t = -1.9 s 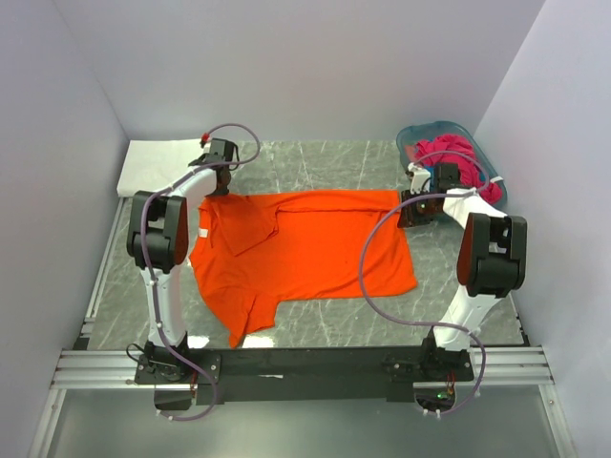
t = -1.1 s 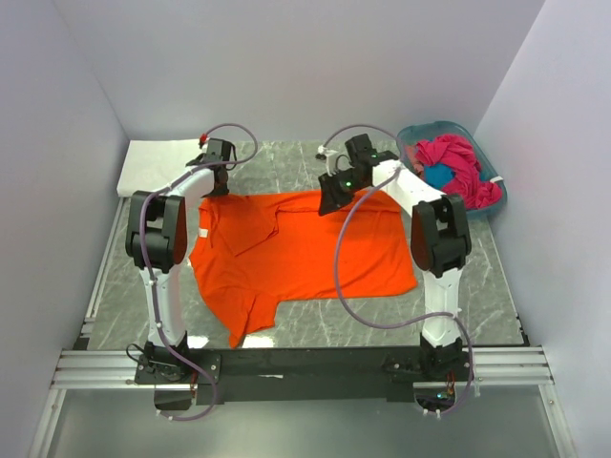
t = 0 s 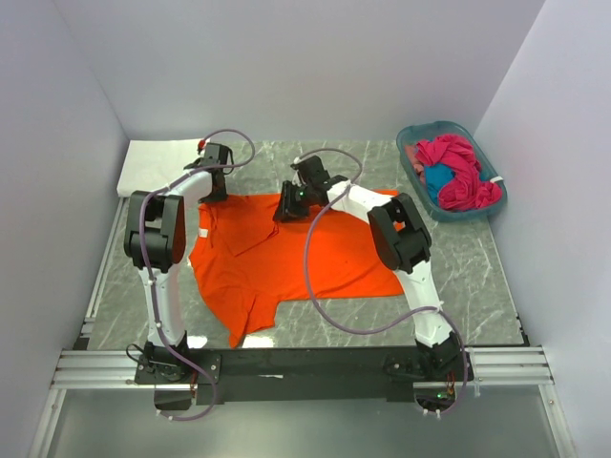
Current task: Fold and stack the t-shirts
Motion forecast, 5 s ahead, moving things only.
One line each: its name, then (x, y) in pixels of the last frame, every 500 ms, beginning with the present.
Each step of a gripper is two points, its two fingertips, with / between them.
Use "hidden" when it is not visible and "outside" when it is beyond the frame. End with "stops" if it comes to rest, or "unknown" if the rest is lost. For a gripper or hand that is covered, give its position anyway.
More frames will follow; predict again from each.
robot's left gripper: (206, 201)/(216, 200) (206, 201)/(216, 200) (204, 201)/(212, 200) (197, 199)/(205, 197) (203, 188)/(203, 188) (211, 190)/(211, 190) (213, 172)/(213, 169) (188, 165)/(193, 159) (210, 195)/(220, 189) (216, 191)/(216, 191) (199, 177)/(206, 174)

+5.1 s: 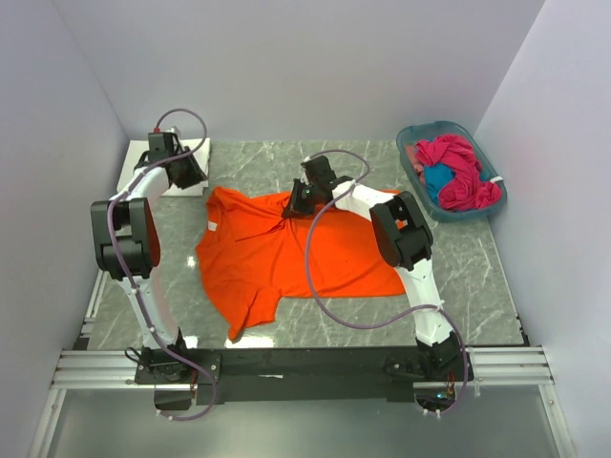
robot's left gripper: (200, 181)/(207, 178) (206, 195)/(213, 191) (206, 198)/(212, 195) (215, 181)/(218, 179) (215, 185)/(220, 182) (159, 176)/(171, 168) (151, 201)/(166, 192) stops
robot's right gripper: (284, 216)/(284, 216) (282, 215)/(287, 216) (295, 206)/(299, 206) (306, 215)/(307, 215) (266, 239)/(269, 232) (262, 231)/(264, 223) (240, 245)/(242, 237) (237, 240)/(238, 234) (236, 240)/(237, 235) (238, 239)/(238, 239) (230, 222)/(230, 222)

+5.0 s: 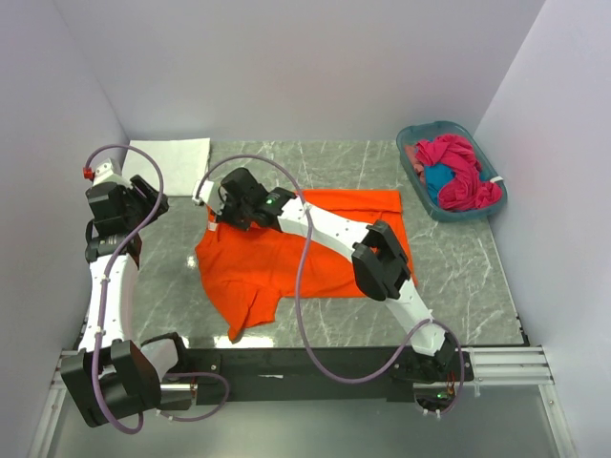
robot's left gripper: (149, 206)/(165, 196) (151, 206)/(167, 196) (156, 208)/(171, 198) (158, 212)/(179, 198) (189, 200)/(200, 189) (209, 194)/(217, 187) (214, 190)/(214, 189) stops
robot's right gripper: (230, 222)/(230, 222) (240, 238)/(240, 238) (239, 239)/(239, 239) (255, 229)/(258, 220) (294, 197)/(300, 192) (299, 200)/(304, 196) (303, 202)/(308, 198) (336, 192)/(343, 190) (368, 199)/(377, 197) (388, 209)/(397, 208) (393, 208)/(402, 207)

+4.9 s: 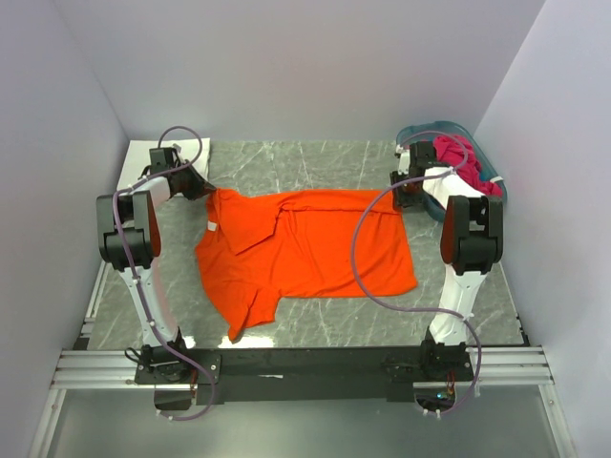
robot's left gripper: (215, 188)/(215, 188) (215, 187)/(215, 187) (216, 187)/(216, 187) (212, 183)/(212, 183) (200, 187)/(200, 187) (200, 175)/(201, 175) (172, 156)/(186, 147) (150, 180)/(164, 161) (177, 227)/(199, 209) (150, 243)/(175, 223) (147, 252)/(172, 232)
robot's right gripper: (393, 207)/(402, 206) (397, 213)/(404, 212) (396, 215)/(396, 215) (400, 215)/(400, 215) (399, 215)/(399, 215) (399, 215)/(399, 215) (399, 210)/(407, 210) (381, 211)/(389, 207) (327, 287)/(325, 259) (255, 320)/(249, 301) (254, 321)/(250, 305)

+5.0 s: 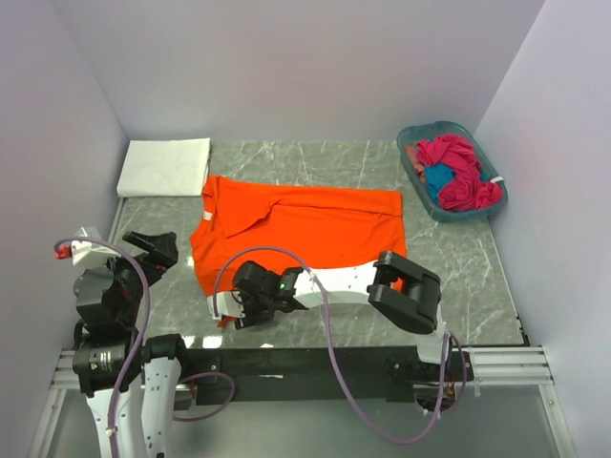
robot's left gripper: (146, 252)/(171, 232) (172, 264)/(191, 243) (219, 289)/(227, 267) (233, 304)/(239, 285) (240, 323)/(249, 305) (252, 317)/(258, 306) (252, 313)/(253, 312) (247, 291)/(247, 291) (237, 265)/(237, 265) (237, 259)/(237, 259) (234, 255)/(234, 255)
robot's right gripper: (253, 320)/(250, 305) (258, 297)/(258, 297) (259, 278)/(259, 278) (270, 271)/(273, 256) (277, 255)/(280, 239) (279, 252)/(283, 236) (281, 250)/(285, 234) (299, 252)/(301, 234) (379, 276)/(385, 257) (404, 299)/(404, 282) (401, 294)/(401, 282)

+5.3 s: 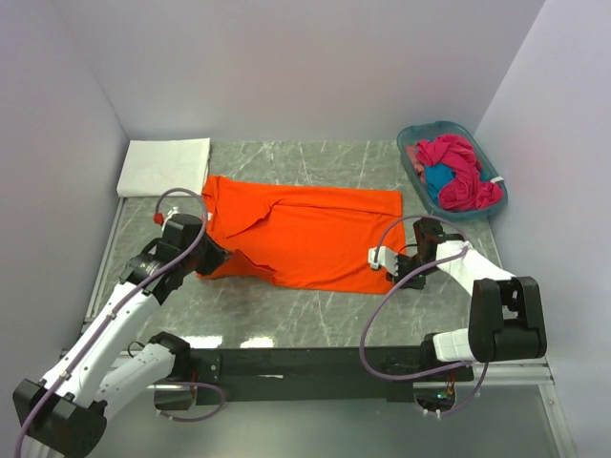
orange t-shirt: (299, 235) (299, 233) (299, 230) (299, 227) (300, 222) stops
robot's left gripper: (230, 253)/(230, 253) (230, 238)/(230, 238) (237, 225)/(237, 225) (240, 206)/(240, 206) (243, 191)/(243, 191) (241, 181)/(241, 181) (238, 181)/(238, 181) (239, 178)/(239, 178) (240, 177)/(240, 177) stops
robot's right gripper: (400, 287)/(400, 285) (401, 276)/(401, 276) (401, 270)/(401, 270) (403, 266)/(403, 266) (403, 253)/(403, 253) (405, 247)/(405, 247) (404, 240)/(404, 240) (404, 240)/(404, 240) (404, 240)/(404, 240) (404, 230)/(411, 226) (401, 221)/(409, 215)

